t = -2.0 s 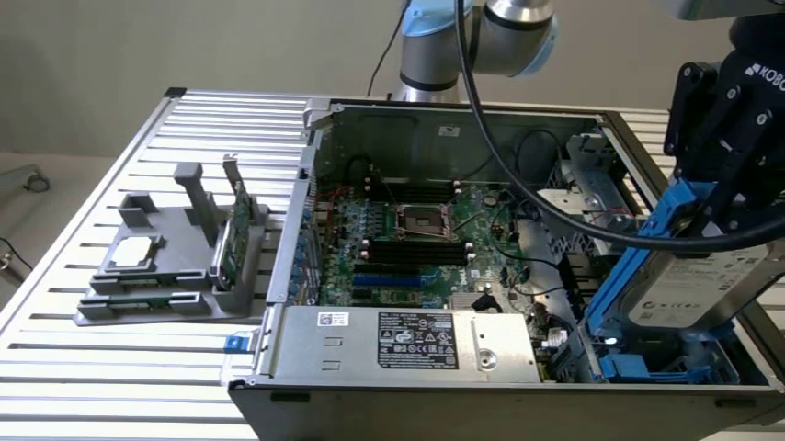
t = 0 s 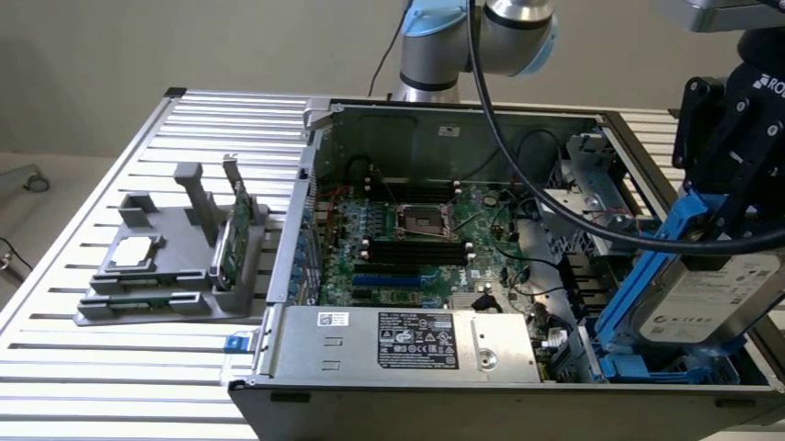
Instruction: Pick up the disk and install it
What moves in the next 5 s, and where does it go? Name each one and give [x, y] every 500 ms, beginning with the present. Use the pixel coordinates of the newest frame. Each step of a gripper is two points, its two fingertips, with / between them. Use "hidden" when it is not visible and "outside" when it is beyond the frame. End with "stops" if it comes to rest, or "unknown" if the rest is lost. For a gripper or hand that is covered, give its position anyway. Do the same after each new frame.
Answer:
gripper: [682, 239]/[700, 263] [680, 239]/[698, 263] [680, 239]/[698, 264] [680, 240]/[698, 264] [678, 240]/[697, 264] [678, 239]/[697, 263] [678, 240]/[697, 265] [675, 244]/[694, 268] [673, 245]/[691, 269] stops

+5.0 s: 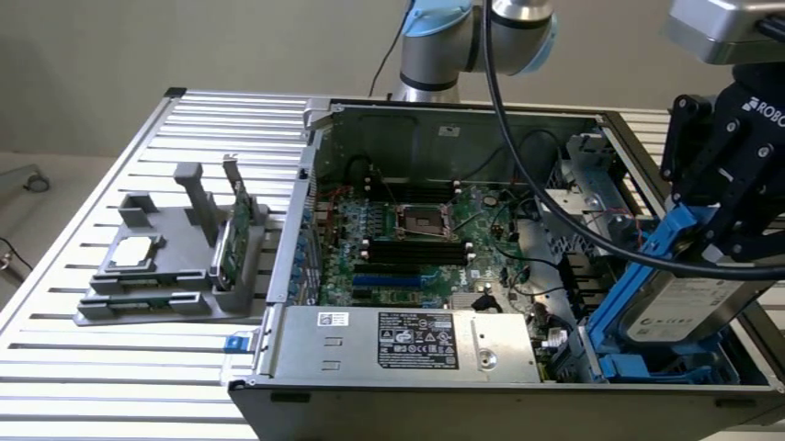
hard disk in blue caddy: [687, 289] [686, 289] [686, 290] [686, 293] [687, 296] [689, 304] [689, 311] [687, 309] [684, 305] stops
gripper: [668, 246]/[686, 270] [667, 247]/[685, 271] [666, 248]/[684, 271] [666, 250]/[684, 274] [667, 255]/[686, 280] [670, 263]/[689, 289] [673, 272]/[693, 299] [670, 270]/[689, 297] [666, 264]/[684, 290] [662, 255]/[678, 281] [662, 255]/[678, 282]

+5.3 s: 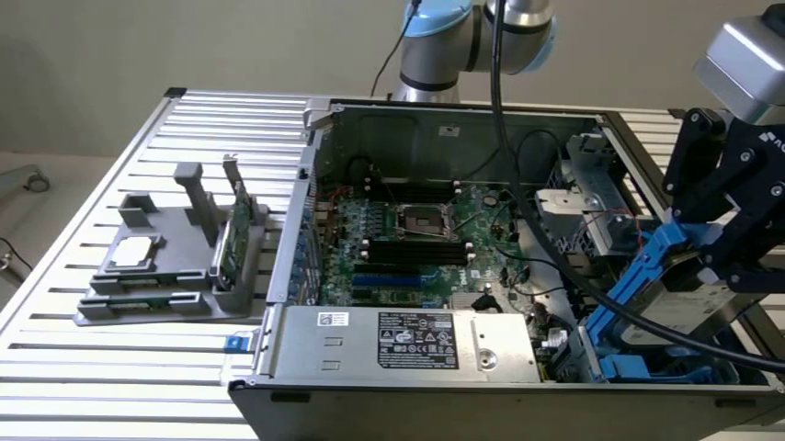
hard disk in blue caddy: [681, 300] [641, 346] [621, 369] stops
gripper: [662, 255]/[678, 283] [660, 252]/[682, 287] [660, 251]/[682, 287] [660, 251]/[682, 287] [665, 260]/[675, 277] [671, 267]/[671, 268] stops

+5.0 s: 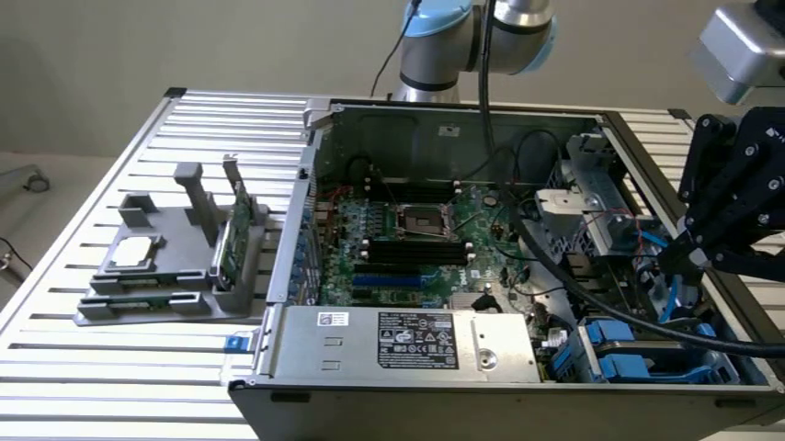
gripper: [673, 265]/[673, 266] [672, 262]/[675, 271] [671, 252]/[679, 283] [672, 251]/[677, 288] [674, 255]/[674, 290] [674, 259]/[670, 292] [676, 263]/[667, 294] [677, 267]/[664, 296] [678, 272]/[662, 299] [679, 276]/[659, 301] [680, 281]/[657, 303]

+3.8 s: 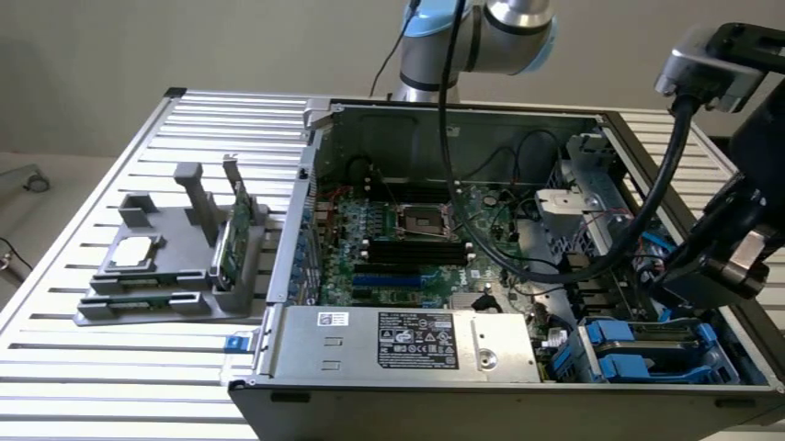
gripper: [677, 270]/[663, 298] [679, 274]/[660, 300] [680, 279]/[658, 302] [681, 284]/[656, 305] [677, 293]/[657, 305] [677, 298]/[655, 308] [677, 304]/[653, 312] [676, 309]/[651, 315] [676, 315]/[649, 318] [676, 320]/[648, 322] [675, 326]/[646, 325]

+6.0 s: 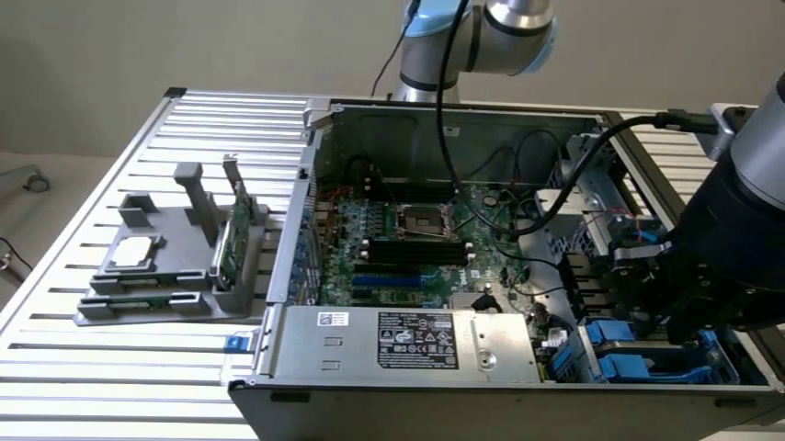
gripper: [673, 334]/[643, 328] [672, 333]/[642, 326] [670, 327]/[640, 320] [668, 324]/[639, 316] [669, 324]/[640, 316] [671, 324]/[641, 315] [672, 323]/[643, 313] [674, 321]/[645, 312] [677, 320]/[647, 310] [679, 318]/[650, 308] [683, 315]/[654, 305]

